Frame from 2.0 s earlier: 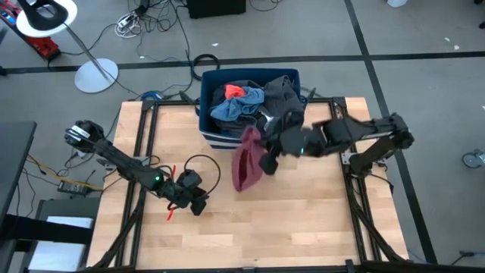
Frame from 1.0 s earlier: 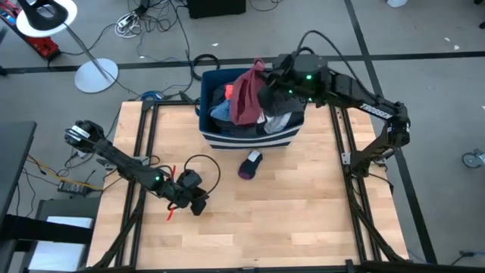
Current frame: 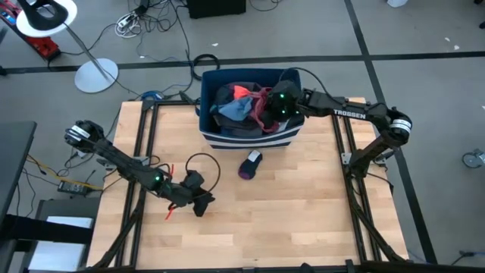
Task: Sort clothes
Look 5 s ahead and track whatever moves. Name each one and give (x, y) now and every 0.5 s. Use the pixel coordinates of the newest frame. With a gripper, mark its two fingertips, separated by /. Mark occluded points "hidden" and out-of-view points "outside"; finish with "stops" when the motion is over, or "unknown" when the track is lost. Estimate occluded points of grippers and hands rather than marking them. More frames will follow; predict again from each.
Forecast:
maroon garment: (262, 108) (255, 105) (255, 104) (255, 104) (255, 104) (255, 104) (255, 104) (255, 104) (255, 104) (255, 102) (255, 99)
navy and purple sock: (250, 165) (250, 165) (250, 165) (250, 165) (249, 164) (246, 162) (243, 161) (242, 160) (241, 160) (242, 160) (243, 164)
robot's right gripper: (263, 113)/(263, 113) (254, 109)/(258, 106) (267, 99)/(273, 94) (267, 139)/(271, 131) (271, 179)/(275, 171) (256, 185)/(260, 178) (240, 175)/(242, 171) (236, 169)/(236, 169) (235, 171)/(236, 166) (235, 167)/(239, 155) (244, 169)/(246, 163)

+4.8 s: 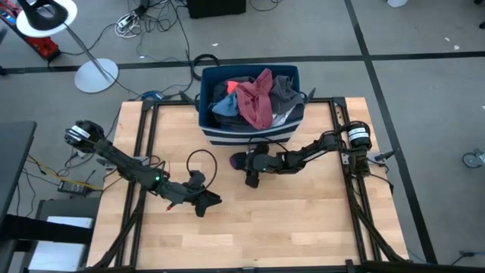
navy and purple sock: (242, 160) (243, 171) (252, 174) (246, 146) (244, 99) (248, 92) (250, 95) stops
robot's left gripper: (220, 198)/(222, 201) (220, 198)/(222, 201) (220, 198)/(222, 201) (220, 198)/(222, 201) (221, 196)/(222, 201) (226, 196)/(226, 201) (225, 175)/(224, 180) (207, 161)/(207, 166) stops
robot's right gripper: (241, 168)/(245, 158) (245, 174)/(245, 174) (257, 178)/(257, 178) (248, 153)/(248, 153) (248, 99)/(249, 98) (252, 90)/(259, 83) (265, 109)/(272, 99) (278, 124)/(284, 114) (292, 150)/(296, 139) (287, 168)/(290, 158) (290, 172)/(293, 162)

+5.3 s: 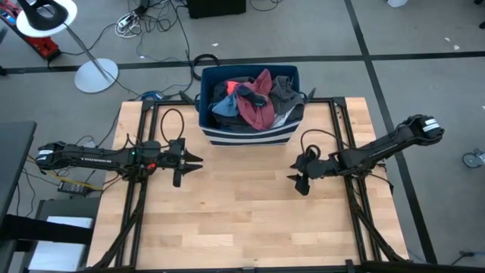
robot's left gripper: (203, 161)/(203, 166) (203, 160)/(202, 166) (196, 159)/(195, 165) (187, 156)/(186, 163) (190, 159)/(189, 166) stops
robot's right gripper: (288, 177)/(291, 168) (288, 170)/(290, 162) (294, 167)/(296, 159) (296, 164)/(297, 156) (296, 164)/(297, 155) (296, 165)/(297, 155) (297, 172)/(296, 163) stops

